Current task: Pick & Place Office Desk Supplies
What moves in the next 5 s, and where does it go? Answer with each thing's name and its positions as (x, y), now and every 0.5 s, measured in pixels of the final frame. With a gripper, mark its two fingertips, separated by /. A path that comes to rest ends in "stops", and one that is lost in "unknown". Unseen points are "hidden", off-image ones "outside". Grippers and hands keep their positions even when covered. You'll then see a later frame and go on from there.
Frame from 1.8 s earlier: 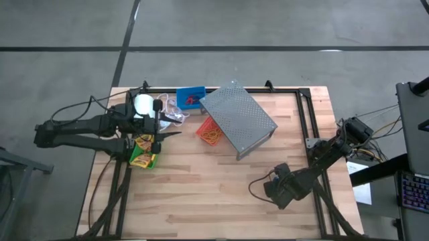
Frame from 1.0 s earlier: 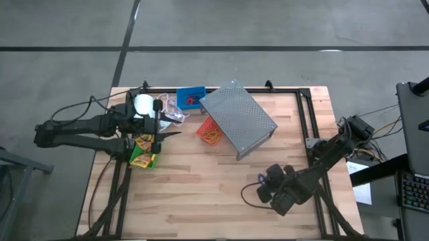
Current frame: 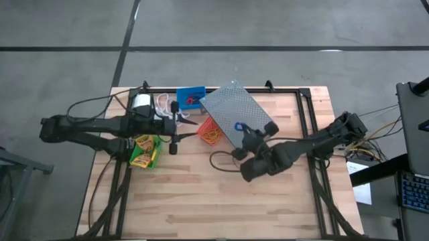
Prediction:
small blue ring: (239, 127) (231, 134) (222, 138) (213, 136) (210, 132) (206, 128) (203, 127) stops
robot's left gripper: (199, 125)/(198, 133) (201, 127)/(201, 135) (205, 128)/(204, 136) (205, 128)/(204, 136) (205, 128)/(204, 136) (205, 128)/(204, 136) (205, 128)/(204, 136) (205, 129)/(204, 136) (204, 132)/(204, 133) stops
robot's right gripper: (243, 125)/(244, 125) (241, 131)/(242, 131) (226, 137)/(226, 137) (216, 129)/(216, 129) (211, 124)/(212, 124) (205, 123)/(205, 123) (205, 123)/(205, 123) (204, 127)/(204, 127) (203, 127)/(204, 127) stops

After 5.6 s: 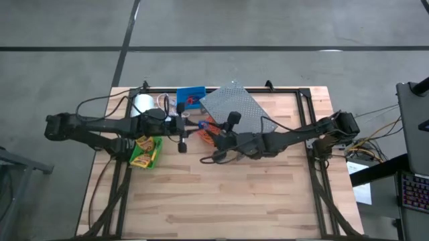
small blue ring: (202, 125) (196, 106) (181, 84) hidden hidden hidden hidden hidden hidden hidden hidden
robot's left gripper: (204, 127)/(204, 128) (198, 109)/(199, 110) (184, 86)/(185, 86) (190, 89)/(191, 89) (191, 90)/(192, 91) (188, 93)/(189, 94) (186, 97)/(187, 97) (182, 100)/(183, 101) (182, 98)/(184, 99) (185, 95)/(187, 97) (187, 85)/(189, 88)
robot's right gripper: (206, 130)/(208, 123) (227, 122)/(231, 118) (228, 125)/(232, 121) stops

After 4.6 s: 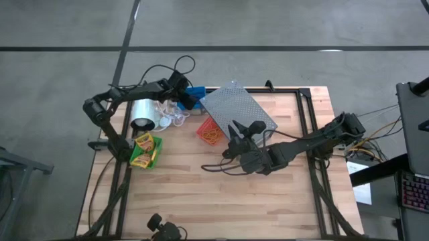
robot's left gripper: (185, 95)/(187, 97) (185, 81)/(188, 84) (172, 100)/(173, 104) (175, 125)/(176, 130) (172, 142)/(172, 147) (165, 134)/(165, 139) (164, 130)/(164, 135) (163, 132)/(163, 137) (153, 142)/(152, 147) stops
robot's right gripper: (229, 125)/(233, 121) (229, 125)/(233, 121) (226, 128)/(230, 124) (224, 136)/(227, 131) (232, 143)/(235, 138) (235, 149)/(237, 144) (240, 141)/(243, 136) (246, 139)/(248, 133) (239, 146)/(241, 140) (221, 150)/(222, 144) (211, 139)/(212, 134)

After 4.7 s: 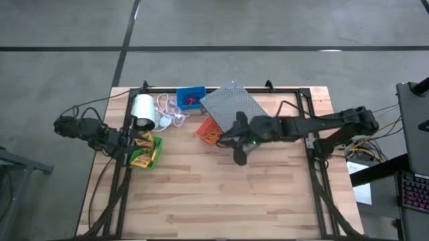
gray perforated metal stand: (239, 117) (239, 117) (239, 117) (239, 117) (239, 117) (239, 117) (240, 117) (245, 115) (248, 114) stops
robot's right gripper: (218, 143)/(219, 138) (209, 138)/(210, 134) (200, 140)/(201, 135) (201, 137)/(202, 133) (199, 135)/(201, 131) (203, 138)/(205, 134) (221, 143)/(224, 139) (233, 137)/(236, 133) (213, 140)/(215, 136) (204, 140)/(207, 135) (205, 142)/(208, 137)

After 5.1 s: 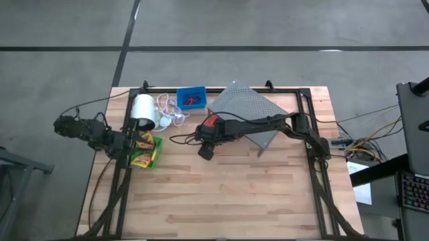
red basket with rubber bands: (214, 129) (214, 129) (214, 129) (209, 133) (201, 141) (200, 139) (210, 127) (231, 119) (247, 116) (257, 117) (267, 118)
robot's right gripper: (206, 142)/(208, 137) (207, 142)/(209, 138) (208, 142)/(208, 141) (205, 146)/(205, 146) (198, 153)/(198, 153) (196, 153)/(196, 153) (210, 142)/(210, 142) (229, 133)/(229, 133) (248, 133)/(248, 133) (261, 136)/(261, 136) (258, 133)/(259, 133)

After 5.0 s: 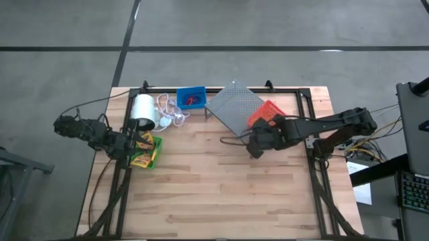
robot's right gripper: (258, 133)/(259, 133) (254, 133)/(255, 133) (254, 136)/(254, 136) (254, 136)/(255, 136) (252, 138)/(254, 135) (235, 132)/(236, 128) (217, 139)/(217, 136) (218, 146)/(218, 143) (221, 141)/(221, 137) (236, 136)/(237, 132) (237, 137)/(238, 133)

